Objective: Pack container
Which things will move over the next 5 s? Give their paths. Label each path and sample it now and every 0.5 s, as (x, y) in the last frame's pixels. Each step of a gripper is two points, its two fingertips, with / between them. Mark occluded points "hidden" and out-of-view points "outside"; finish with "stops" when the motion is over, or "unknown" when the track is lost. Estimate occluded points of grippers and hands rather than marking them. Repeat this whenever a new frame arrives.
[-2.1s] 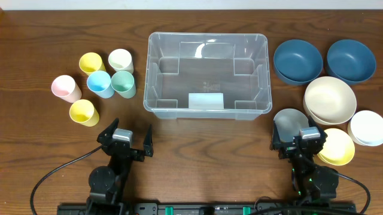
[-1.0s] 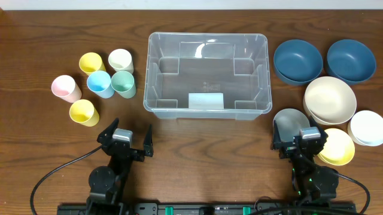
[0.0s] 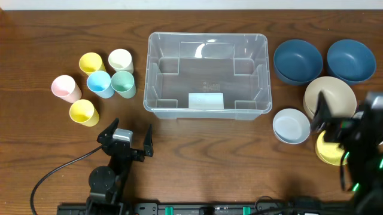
large cream bowl: (330, 100) (330, 100) (330, 100) (330, 100) (330, 100) (332, 101) (334, 105) (341, 95) (314, 65) (275, 46) (231, 51)
small white bowl: (366, 128) (366, 128) (366, 128) (366, 128) (366, 128) (367, 129) (370, 134) stops
small yellow bowl: (335, 146) (335, 146) (335, 146) (335, 146) (335, 146) (335, 146) (335, 157) stops
robot's right gripper: (328, 90)/(376, 93) (326, 63)/(363, 72) (310, 77)/(336, 83) (295, 99)/(317, 102) (295, 101)/(315, 104) (304, 103)/(310, 104) (309, 102)/(309, 102) (317, 91)/(317, 91) (322, 56)/(322, 56) (235, 54)/(235, 54) (218, 64)/(218, 64)

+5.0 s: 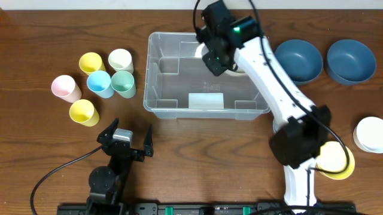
clear plastic container: (208, 75) (210, 73) (213, 70) stops
large cream bowl: (231, 51) (232, 56) (232, 62) stops
dark blue bowl: (298, 62) (298, 62) (298, 62) (298, 62) (298, 62) (298, 62) (298, 62) (292, 67) (295, 64) (284, 51) (256, 36)
robot's right gripper: (218, 64)/(218, 64) (216, 70)/(216, 70) (207, 76)/(218, 68) (210, 59)/(225, 49) (281, 34)/(299, 38) (315, 63)/(331, 71) (308, 69)/(323, 76) (308, 79)/(310, 80) (311, 78)/(311, 78) (356, 44)/(356, 44) (288, 34)/(288, 34)

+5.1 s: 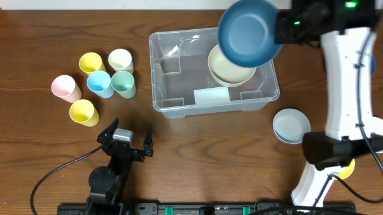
dark blue bowl: (250, 33) (239, 48) (232, 59) (233, 62) stops
dark blue bowl: (351, 62) (351, 62) (351, 62) (351, 62) (351, 62) (351, 62) (351, 62) (351, 64) (354, 71) (349, 49) (316, 21)
robot's right gripper: (278, 36)/(278, 36) (260, 48)/(260, 48) (249, 54)/(263, 53) (255, 46)/(270, 45) (356, 35)/(380, 42) (350, 51)/(372, 57) (330, 60)/(348, 63) (321, 68)/(335, 70) (330, 69)/(330, 69) (327, 54)/(327, 54) (276, 18)/(276, 18)

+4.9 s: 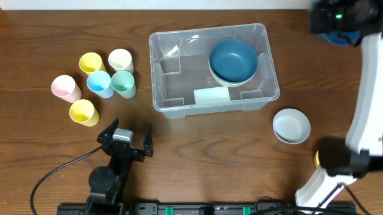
dark blue bowl: (342, 21) (262, 31) (235, 53) (233, 60) stops
robot's right gripper: (304, 14)/(304, 14) (227, 48)/(227, 48) (214, 64)/(216, 63) (207, 68)/(220, 61) (226, 61)/(246, 51) (276, 55)/(303, 50) (311, 111)/(341, 117) (298, 117)/(318, 128) (291, 127)/(307, 137) (297, 129)/(302, 132) (296, 135)/(296, 135)

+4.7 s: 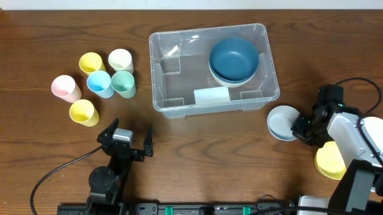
small grey bowl: (284, 123) (285, 124) (296, 99) (245, 73) (213, 66) (186, 64) (179, 65) stops
robot's right gripper: (295, 133)/(300, 137) (296, 134)/(296, 134) (327, 105)/(327, 105) (271, 67)/(271, 67) (208, 56)/(208, 56) (197, 57)/(197, 57) (193, 58)/(193, 58) (189, 62)/(201, 59) (200, 46)/(226, 38) (304, 66)/(336, 75) (354, 100)/(377, 119)

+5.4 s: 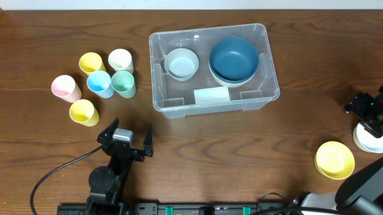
small white bowl: (371, 135) (371, 135) (371, 135) (371, 129) (371, 114) (370, 99) (285, 71) (199, 43) (181, 55) (181, 61) (181, 62)
robot's right gripper: (346, 110)/(366, 127) (354, 100)/(374, 114) (354, 122)/(369, 136) (352, 129)/(357, 135) (354, 129)/(354, 129) (364, 79)/(364, 79) outside (170, 38)/(170, 38) (168, 56)/(168, 56) (166, 66)/(174, 60) (184, 63)/(195, 56)

